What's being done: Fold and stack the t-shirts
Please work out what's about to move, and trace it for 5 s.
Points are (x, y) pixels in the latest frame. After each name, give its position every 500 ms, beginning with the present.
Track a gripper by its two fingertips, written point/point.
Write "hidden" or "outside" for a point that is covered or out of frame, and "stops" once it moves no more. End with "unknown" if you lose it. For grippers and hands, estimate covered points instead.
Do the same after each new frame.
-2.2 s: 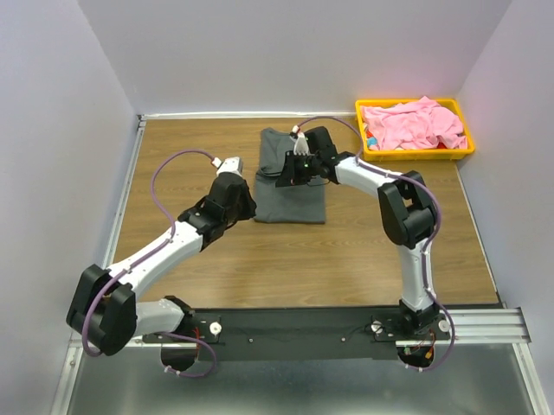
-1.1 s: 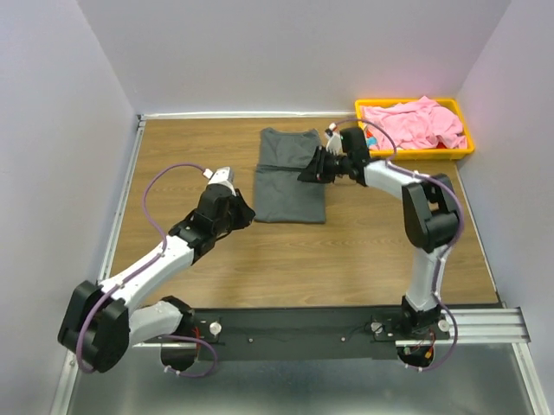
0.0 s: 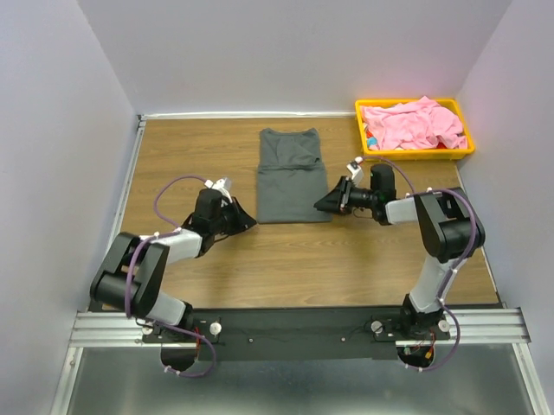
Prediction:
robot's left gripper: (255, 221)/(255, 221) (260, 184)/(262, 183) (275, 167)/(276, 167) (265, 170)/(268, 169) (233, 171)/(252, 168) (229, 214)/(248, 214) (234, 216)/(253, 217) (240, 215)/(259, 217) (246, 217)/(265, 218) (252, 220)/(268, 221) (259, 219)/(269, 220)
robot's right gripper: (314, 205)/(316, 207) (303, 170)/(305, 172) (304, 164)/(307, 168) (314, 165)/(317, 169) (326, 182)/(336, 184) (325, 217)/(337, 218) (326, 212)/(337, 213) (329, 215)/(336, 215) (330, 217)/(330, 217) stops

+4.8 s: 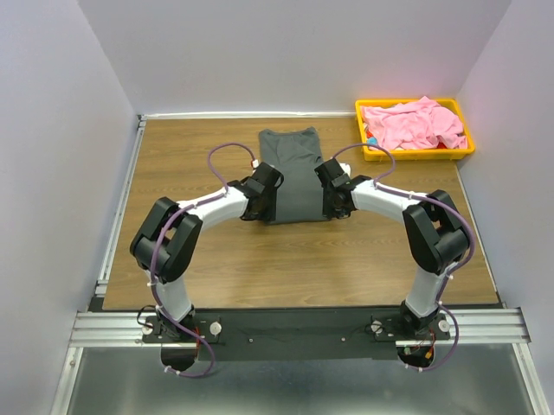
dark grey t-shirt: (293, 176) (294, 176) (296, 186) (298, 203) (302, 203) (304, 203) (303, 205) (308, 243) (308, 241) (313, 233) (316, 229)
robot's left gripper: (258, 218)/(270, 218) (265, 219)/(271, 220) (268, 224)/(268, 224) (261, 261)/(261, 261) (264, 212)/(264, 212) (267, 200)/(267, 200) (264, 215)/(264, 215) (263, 280)/(263, 280) (268, 226)/(268, 226) (283, 202)/(283, 202) (292, 195)/(292, 195)
robot's right gripper: (330, 217)/(330, 217) (330, 217)/(330, 217) (331, 222)/(331, 222) (344, 266)/(344, 266) (343, 211)/(343, 211) (344, 199)/(344, 199) (342, 217)/(342, 217) (348, 289)/(348, 289) (345, 228)/(345, 228) (354, 216)/(354, 216) (358, 226)/(358, 226)

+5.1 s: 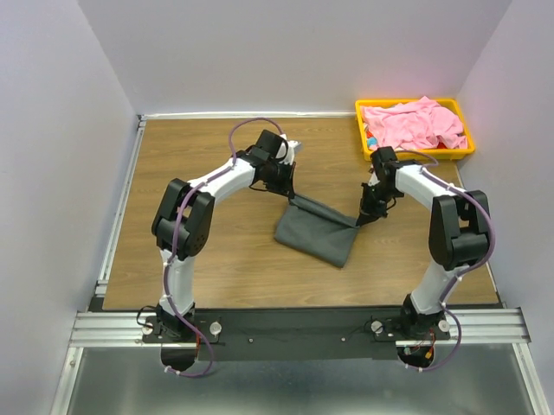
dark grey t-shirt: (317, 230) (316, 223) (315, 216) (314, 211) stops
robot's left gripper: (293, 196)/(293, 196) (280, 188)/(291, 191) (305, 211)/(305, 211) (301, 185)/(303, 186) (312, 175)/(313, 176) (307, 178)/(308, 178) (298, 179)/(301, 179) (288, 214)/(290, 214) (284, 217)/(286, 217) (285, 208)/(287, 208) (297, 188)/(298, 187)
robot's right gripper: (359, 225)/(359, 225) (363, 203)/(371, 205) (338, 218)/(344, 221) (351, 203)/(356, 206) (342, 201)/(346, 204) (348, 201)/(351, 205) (341, 187)/(343, 192) (334, 212)/(336, 217) (309, 220)/(311, 224) (309, 227)/(312, 232) (309, 228)/(312, 232)

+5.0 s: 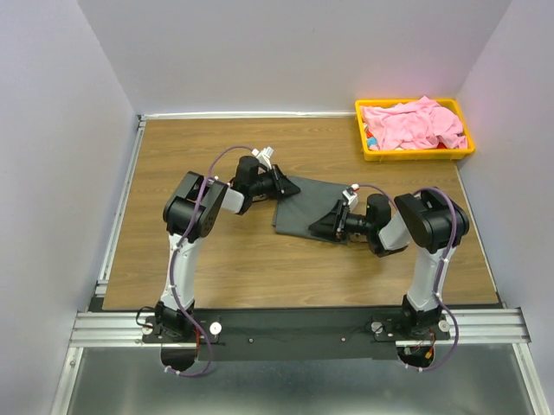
dark grey t-shirt: (313, 208) (313, 208) (313, 208) (313, 208) (382, 195) (393, 192) (397, 192) (420, 195) (432, 197) stops
robot's left gripper: (297, 188)/(298, 188) (269, 167)/(272, 164) (219, 162)/(238, 161) (207, 183)/(226, 182) (206, 181)/(225, 180) (209, 182)/(227, 181) (209, 182)/(228, 181) (211, 183)/(229, 182) (211, 183)/(229, 182) (210, 181)/(231, 181) (160, 170)/(186, 164)
robot's right gripper: (309, 228)/(312, 232) (311, 218)/(316, 222) (341, 204)/(351, 207) (344, 208)/(346, 208) (411, 189)/(417, 189) (370, 171)/(383, 173) (357, 192)/(365, 193) (390, 199)/(390, 199) (404, 202)/(406, 201) (398, 158)/(428, 164) (448, 166)/(481, 179)

